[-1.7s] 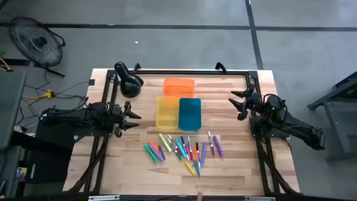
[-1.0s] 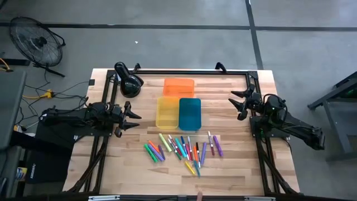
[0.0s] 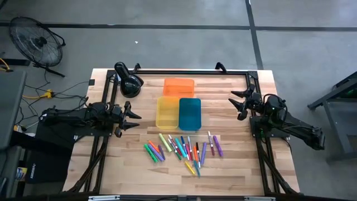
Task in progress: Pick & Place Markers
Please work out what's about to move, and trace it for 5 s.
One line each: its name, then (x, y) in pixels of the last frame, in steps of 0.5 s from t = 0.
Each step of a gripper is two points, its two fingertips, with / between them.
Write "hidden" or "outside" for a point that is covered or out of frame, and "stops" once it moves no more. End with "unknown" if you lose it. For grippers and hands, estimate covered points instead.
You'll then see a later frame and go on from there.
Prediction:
right gripper: (231, 92)/(228, 99) (231, 92)/(228, 99) (231, 92)/(228, 99) (231, 91)/(230, 98) (231, 91)/(231, 97) (220, 96)/(218, 100) (212, 102)/(210, 106) (217, 113)/(213, 114) (220, 125)/(214, 126) (222, 137)/(215, 138) (220, 144)/(213, 147)

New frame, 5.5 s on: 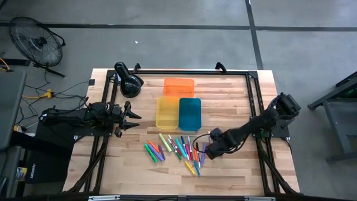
purple marker: hidden hidden hidden hidden hidden hidden (197, 109) (187, 94) (178, 81) (175, 85) (180, 88)
right gripper: (216, 148)/(209, 150) (219, 147)/(212, 149) (220, 147)/(215, 148) (219, 146)/(216, 148) (220, 144)/(216, 145) (212, 130)/(209, 131) (200, 109)/(196, 111) (189, 95)/(186, 96) (180, 82)/(178, 84) (177, 85)/(176, 88) (181, 87)/(180, 90)

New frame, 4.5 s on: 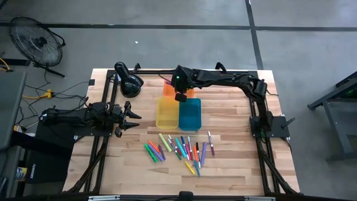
purple marker: (175, 85) (180, 88) (184, 91) (184, 93) (184, 93) hidden hidden (184, 93) stops
right gripper: (177, 85)/(176, 88) (181, 87)/(180, 90) (185, 89)/(183, 93) (184, 87)/(182, 94) (181, 81)/(178, 86) (184, 91)/(181, 97) (193, 112)/(190, 117) (205, 132)/(200, 137) (209, 139)/(202, 143) (210, 140)/(204, 144) (212, 140)/(205, 144)

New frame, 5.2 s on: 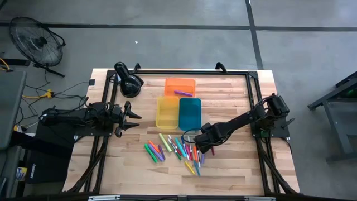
white marker with maroon cap: (211, 143) (211, 143) (211, 144) (214, 144) (211, 140) (203, 131) (198, 121) (195, 117) (192, 116) (190, 116) (188, 116)
right gripper: (212, 140)/(205, 145) (212, 141)/(206, 144) (211, 141)/(207, 144) (213, 140)/(210, 143) (210, 137)/(207, 140) (202, 128)/(200, 132) (197, 119)/(196, 122) (194, 116)/(194, 118) (191, 116)/(193, 118) (188, 116)/(191, 117) (186, 116)/(189, 117)

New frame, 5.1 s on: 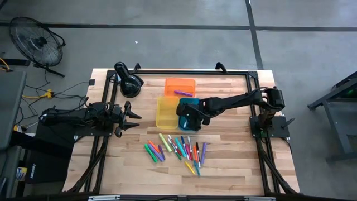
right gripper: (186, 116)/(189, 117) (184, 116)/(189, 117) (182, 114)/(189, 116) (186, 123)/(192, 126) (191, 132)/(195, 137) (196, 140)/(200, 145) (199, 148)/(205, 151) (200, 152)/(206, 154) stops

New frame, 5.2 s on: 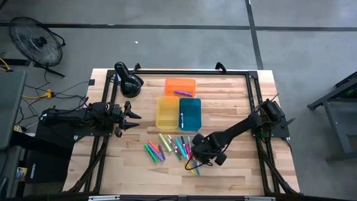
lavender marker: hidden hidden hidden (203, 135) (188, 112) (182, 91) (181, 87) stops
white marker with black cap: (197, 155) (196, 154) (197, 154) (201, 155) (204, 155) stops
right gripper: (199, 152)/(205, 155) (199, 151)/(202, 154) (202, 147)/(205, 151) (203, 133)/(204, 137) (189, 110)/(189, 114) (183, 90)/(183, 94) (182, 85)/(181, 88) (182, 86)/(182, 90) (182, 87)/(182, 92) (181, 85)/(180, 92) (180, 85)/(178, 92)

